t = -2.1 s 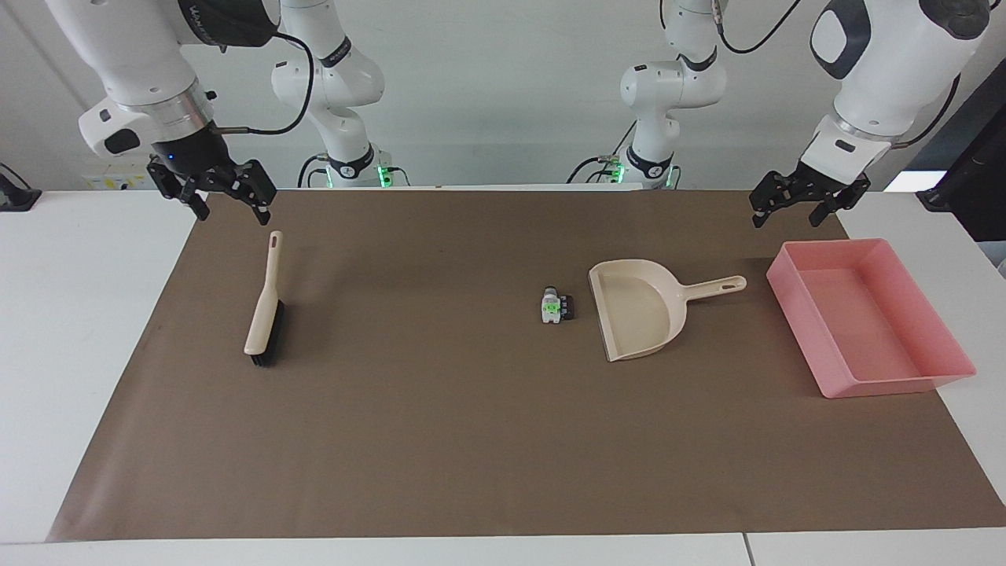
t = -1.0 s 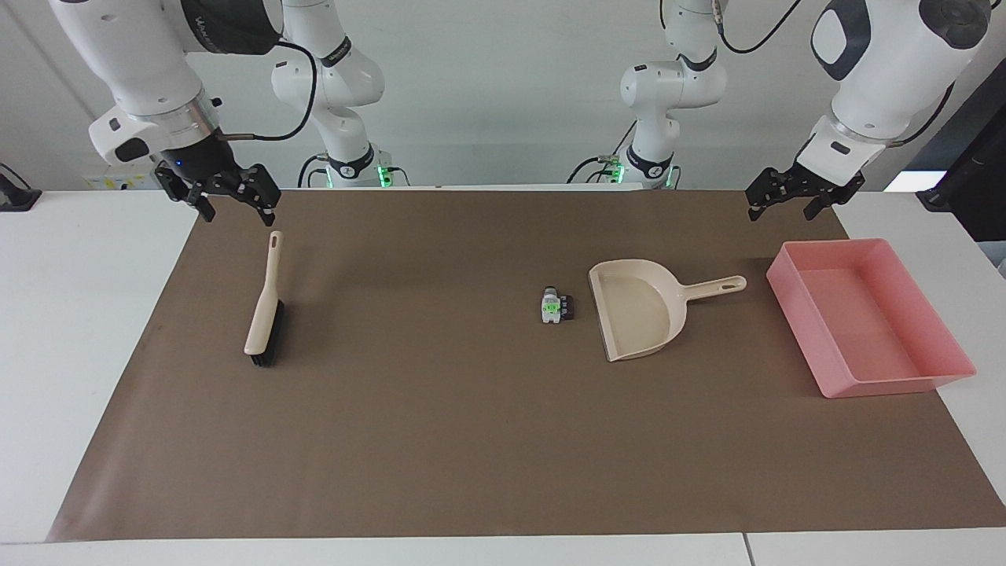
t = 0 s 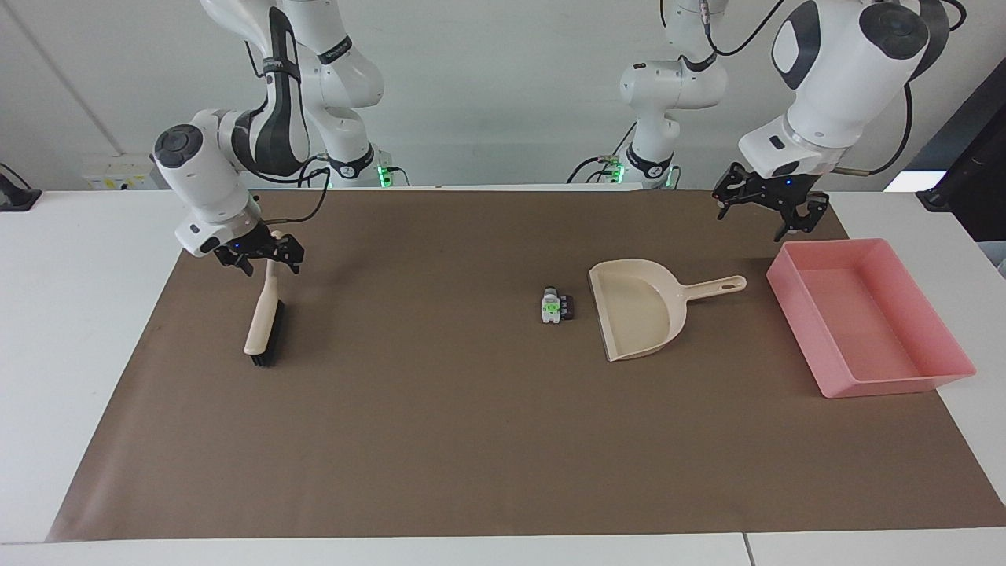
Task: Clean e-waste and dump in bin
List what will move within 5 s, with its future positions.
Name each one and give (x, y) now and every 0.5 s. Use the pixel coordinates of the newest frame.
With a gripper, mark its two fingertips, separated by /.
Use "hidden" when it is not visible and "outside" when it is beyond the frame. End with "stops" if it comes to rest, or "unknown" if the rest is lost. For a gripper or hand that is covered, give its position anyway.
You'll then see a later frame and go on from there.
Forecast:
beige hand brush with black bristles: (267, 305) (267, 305) (267, 305) (269, 305) (275, 300) (306, 288) (373, 275) (451, 264) (483, 266) (525, 281) (560, 278)
small white and green electronic part: (550, 307) (550, 307) (550, 307) (550, 307) (550, 307) (550, 307) (550, 307) (550, 307) (550, 307) (552, 307) (579, 301)
small black electronic part: (566, 307) (566, 307) (566, 307) (566, 307) (566, 307) (566, 307) (566, 307) (566, 307) (566, 307) (566, 307) (596, 304)
robot's left gripper: (726, 216)/(778, 236) (702, 250)/(740, 280) (691, 276)/(718, 310) (687, 275)/(708, 308) (685, 276)/(704, 309) (694, 288)/(701, 300) (697, 283)/(703, 296) (684, 282)/(687, 294) stops
robot's right gripper: (252, 273)/(295, 271) (252, 273)/(294, 271) (261, 274)/(289, 273) (272, 273)/(283, 273) (273, 267)/(284, 267) (304, 249)/(316, 249) (377, 236)/(389, 237) (440, 227)/(451, 226) (470, 232)/(481, 231) (511, 247)/(521, 245) (548, 246)/(558, 244)

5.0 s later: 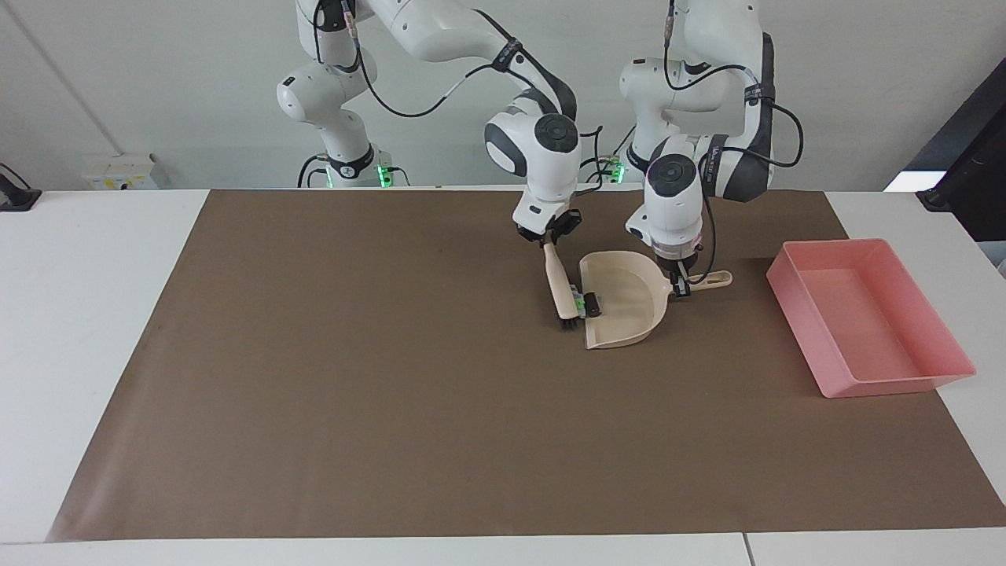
beige hand brush with black bristles: (558, 278) (595, 274) (599, 265) (560, 247) (438, 270) (315, 303) (269, 313) (259, 314) (263, 313) stops
beige dustpan: (632, 299) (632, 298) (630, 297) (616, 291) (656, 290) (741, 284) (846, 289) (932, 291) (951, 299) stops
small white and green electronic part: (577, 302) (613, 290) (617, 295) (599, 288) (642, 287) (733, 280) (844, 285) (932, 283) (899, 303) (843, 324) hidden
small black electronic part: (593, 305) (645, 296) (632, 297) (618, 293) (669, 293) (753, 286) (855, 283) (948, 278) (924, 296) (874, 318) hidden
robot's left gripper: (679, 283)/(682, 295) (679, 283)/(682, 295) (678, 283)/(681, 295) (661, 283)/(663, 296) (688, 292)/(693, 305) (787, 273)/(795, 288) (888, 264)/(900, 278) (987, 249)/(1002, 261) outside outside outside
robot's right gripper: (545, 246)/(555, 244) (586, 239)/(597, 237) (590, 229)/(600, 226) (546, 205)/(558, 203) (436, 227)/(448, 226) (310, 264)/(322, 264) (267, 277)/(279, 276) (261, 278)/(272, 278) (266, 278)/(277, 278) (258, 277)/(285, 276) (229, 281)/(277, 279)

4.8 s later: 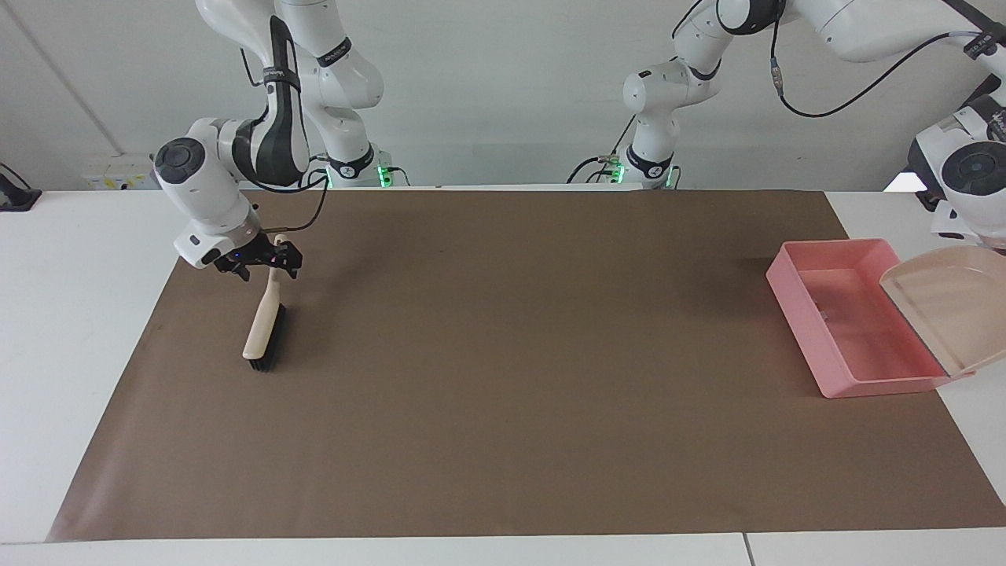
beige dustpan: (965, 307) (941, 298) (852, 301) (735, 310) (671, 315) (639, 318) stops
robot's left gripper: outside outside (921, 267)/(932, 281) (797, 295)/(801, 310) (702, 304)/(703, 318) (691, 310)/(692, 324) (709, 290)/(717, 329) (756, 267)/(779, 307) (779, 259)/(821, 290) (726, 247)/(777, 254) (735, 242)/(783, 236)
robot's right gripper: (247, 278)/(291, 276) (211, 265)/(264, 266) (189, 223)/(244, 232) (198, 230)/(252, 240) (212, 222)/(266, 230) (209, 213)/(265, 221) (211, 201)/(266, 208) (213, 205)/(268, 212) stops

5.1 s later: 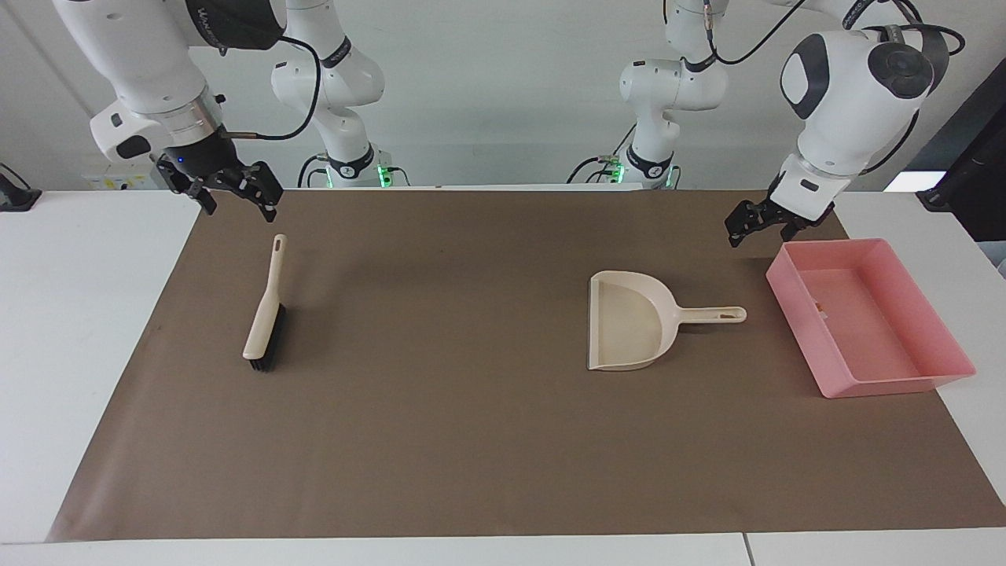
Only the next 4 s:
robot's left gripper: (738, 242)/(786, 236) (743, 240)/(790, 234) (752, 202)/(800, 195) (756, 197)/(805, 192) (761, 197)/(812, 193) (762, 199)/(814, 195) (758, 200)/(810, 198) stops

